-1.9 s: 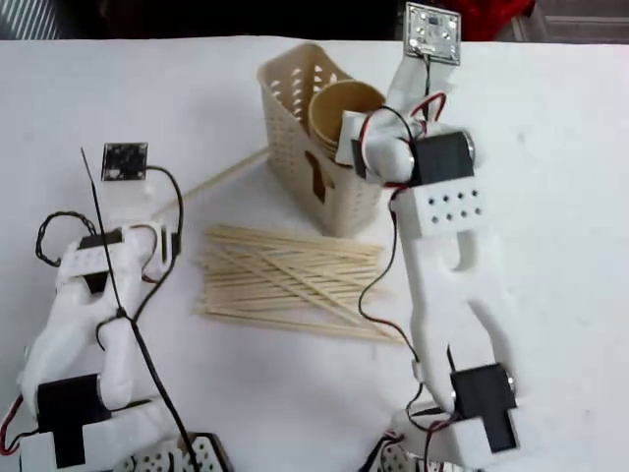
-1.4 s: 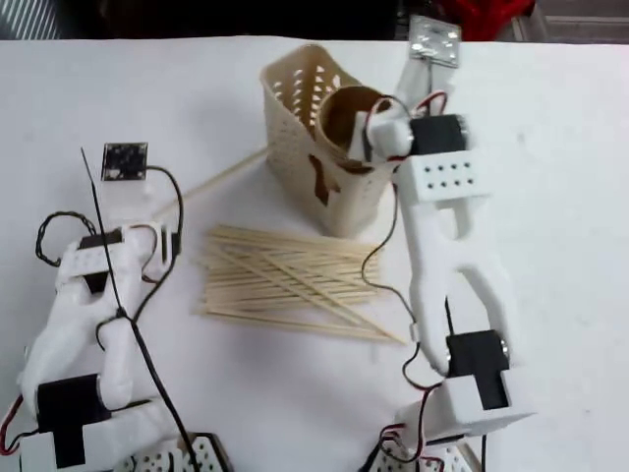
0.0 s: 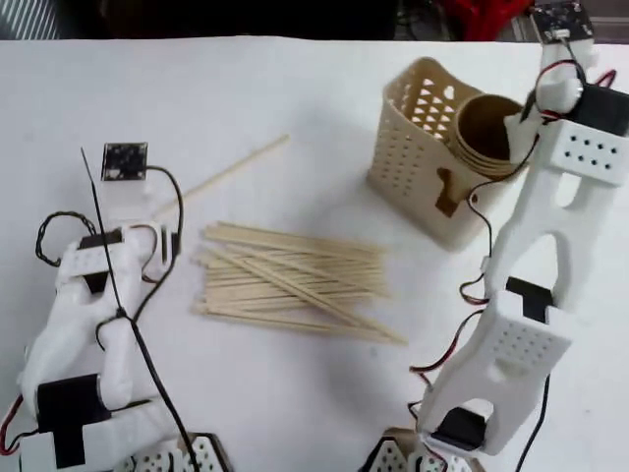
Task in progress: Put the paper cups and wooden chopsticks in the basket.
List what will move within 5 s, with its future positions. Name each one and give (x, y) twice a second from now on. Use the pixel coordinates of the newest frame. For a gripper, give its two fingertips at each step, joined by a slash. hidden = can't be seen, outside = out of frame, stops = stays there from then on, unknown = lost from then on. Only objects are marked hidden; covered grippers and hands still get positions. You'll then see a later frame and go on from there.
stack of brown paper cups: (487, 146) (500, 148) stops
wooden chopstick: (216, 179) (216, 179) (216, 179) (216, 179) (216, 179) (208, 179) (193, 163) (275, 108) hidden (491, 67) (490, 66)
left gripper: (143, 254)/(163, 254) (139, 242)/(160, 242) (134, 188)/(156, 191) (169, 157)/(190, 172) (187, 169)/(208, 187) (198, 177)/(207, 186) (185, 163)/(191, 170) (267, 109)/(274, 115) (373, 72)/(381, 79) (450, 71)/(457, 78) (472, 75)/(479, 82)
right gripper: (512, 153)/(524, 159) (521, 159)/(536, 165) (510, 186)/(534, 195) (469, 287)/(491, 290) (436, 348)/(456, 344) (432, 369)/(448, 361) (433, 373)/(448, 366) stops

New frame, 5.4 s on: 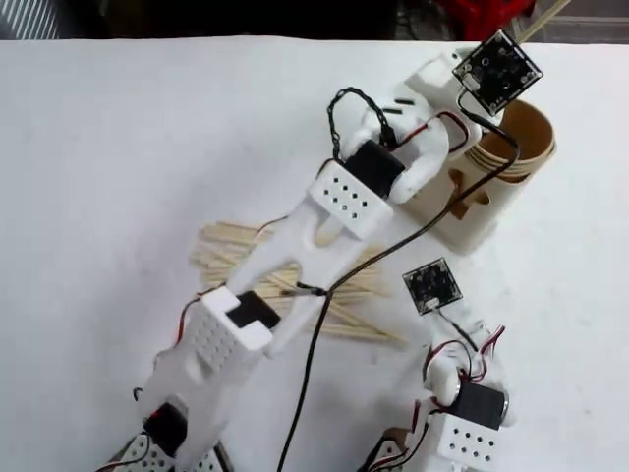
beige plastic basket: (460, 157) (460, 157) (460, 157) (460, 157) (460, 157) (460, 157) (460, 157) (459, 156) (453, 151) (447, 147) (352, 149)
stack of brown paper cups: (502, 148) (502, 148) (502, 148) (502, 148) (502, 148) (502, 148) (502, 148) (501, 147) (495, 142) (488, 136) (388, 143)
wooden chopstick: (488, 65) (477, 69) (465, 137) (465, 137) (465, 137) (465, 137) (465, 137) (464, 136) (458, 130) (453, 124) (339, 131)
left gripper: (471, 75)/(478, 82) (453, 84)/(460, 90) (449, 85)/(473, 109) (416, 76)/(443, 103) (178, 126)/(213, 136) (119, 192)/(154, 193) (141, 234)/(173, 236) stops
right gripper: (433, 375)/(448, 368) (433, 375)/(448, 368) (433, 375)/(448, 368) (433, 375)/(448, 368) (451, 345)/(469, 341) (490, 263)/(514, 266) (537, 159)/(564, 170) (518, 153)/(544, 163) (510, 152)/(529, 160) (501, 150)/(514, 156) (415, 155)/(429, 153)

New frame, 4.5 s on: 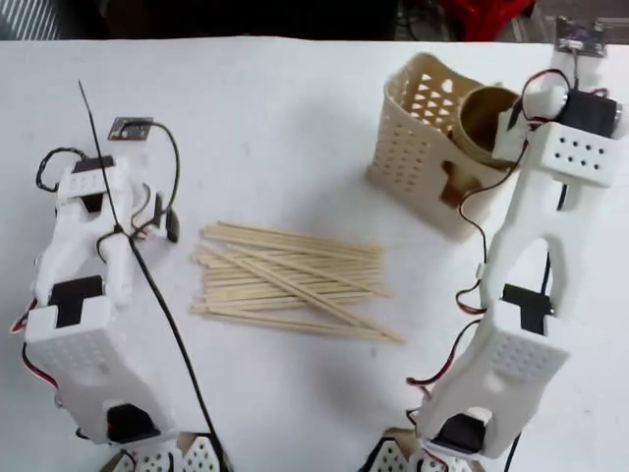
beige plastic basket: (447, 147) (352, 149) (308, 165) (309, 149) (305, 159) (301, 169) (318, 169) (327, 170) stops
stack of brown paper cups: (488, 136) (388, 143) (346, 166) (345, 143) (342, 144) (340, 146) (357, 144) (365, 143) stops
wooden chopstick: (453, 124) (339, 131) (296, 149) (292, 137) (289, 145) (287, 154) (305, 151) (314, 144) stops
left gripper: (141, 234)/(173, 236) (141, 234)/(173, 236) (141, 234)/(173, 236) (141, 234)/(173, 236) (141, 234)/(173, 236) (141, 234)/(173, 236) (141, 234)/(173, 236) (141, 234)/(173, 236) (147, 236)/(177, 242) (165, 256)/(187, 275) (195, 276)/(208, 305)
right gripper: (501, 150)/(514, 156) (415, 155)/(429, 153) (374, 168)/(387, 163) (370, 151)/(383, 149) (369, 151)/(383, 150) (369, 151)/(382, 150) (376, 150)/(392, 150) (375, 149)/(401, 149) (385, 155)/(418, 155) (415, 261)/(444, 259) (438, 352)/(463, 347)

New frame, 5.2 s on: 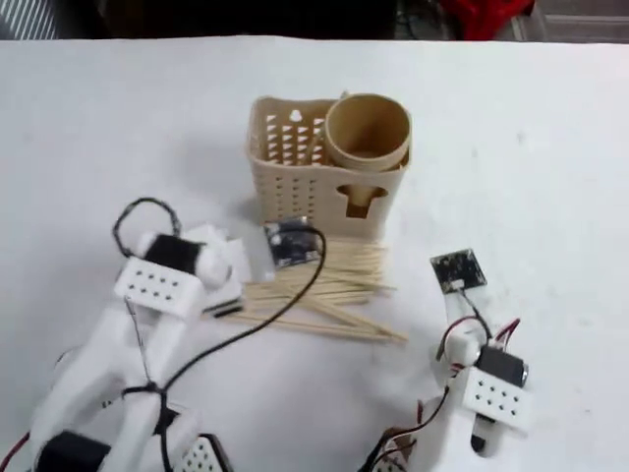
wooden chopstick: (320, 301) (320, 301) (305, 265) (251, 275) (219, 303) (220, 339) (220, 342) (220, 342) (221, 329) (211, 261) (215, 152)
left gripper: (225, 282)/(234, 310) (248, 273)/(256, 301) (252, 273)/(255, 290) (218, 275)/(222, 287) (187, 282)/(193, 295) (184, 293)/(195, 312) (222, 315)/(228, 341) (238, 329)/(241, 356) (239, 321)/(241, 336) (219, 256)/(224, 265) (210, 149)/(219, 156)

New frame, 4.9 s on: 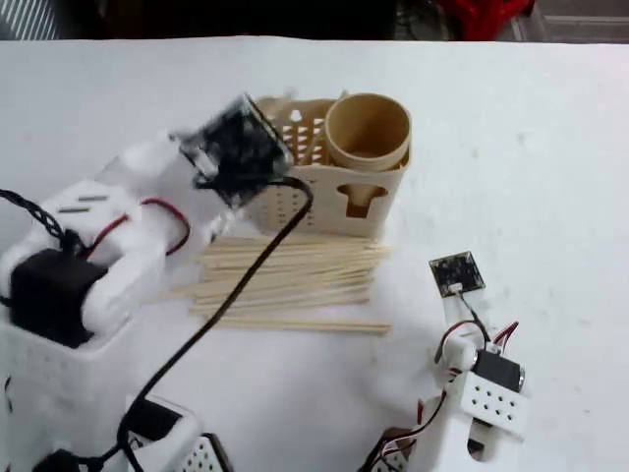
wooden chopstick: (199, 181) (254, 93) (270, 87) (290, 102) (313, 143) stops
small bunch of wooden chopsticks: (282, 305) (282, 305) (282, 305) (282, 305) (282, 305) (283, 305) (283, 291) (272, 245) (258, 192) (272, 71) (304, 56)
left gripper: (194, 177)/(202, 185) (246, 94)/(262, 101) (256, 98)/(284, 106) (254, 152)/(282, 169) (241, 272)/(251, 306) (262, 294)/(267, 325) (263, 288)/(266, 303) (247, 245)/(251, 257) (227, 194)/(234, 206) (241, 95)/(252, 105) (283, 89)/(296, 94)

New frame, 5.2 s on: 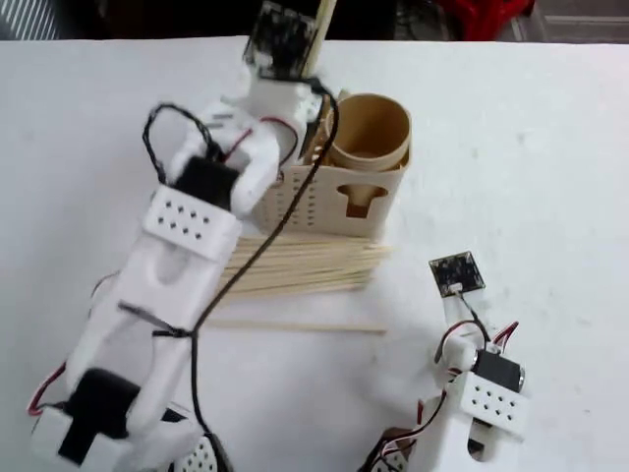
small bunch of wooden chopsticks: (311, 64) (312, 136) (312, 136) (312, 136) (312, 136) (312, 136) (312, 136) (312, 136) (312, 136) hidden hidden
wooden chopstick: (294, 326) (294, 326) (294, 326) (294, 326) (294, 326) (294, 326) (295, 327) (305, 309) (313, 227) (274, 67) (293, 69)
left gripper: (293, 99)/(306, 103) (274, 100)/(307, 109) (212, 150)/(243, 155) (150, 199)/(179, 200) (108, 231)/(135, 228) (101, 233)/(128, 229) stops
right gripper: (435, 367)/(457, 361) (435, 367)/(457, 361) (408, 358)/(429, 347) (380, 350)/(402, 334) (338, 347)/(351, 324) (299, 347)/(299, 320) (298, 339)/(299, 321) (301, 311)/(305, 302) (302, 227)/(313, 218) (268, 71)/(281, 66) (287, 70)/(300, 67)

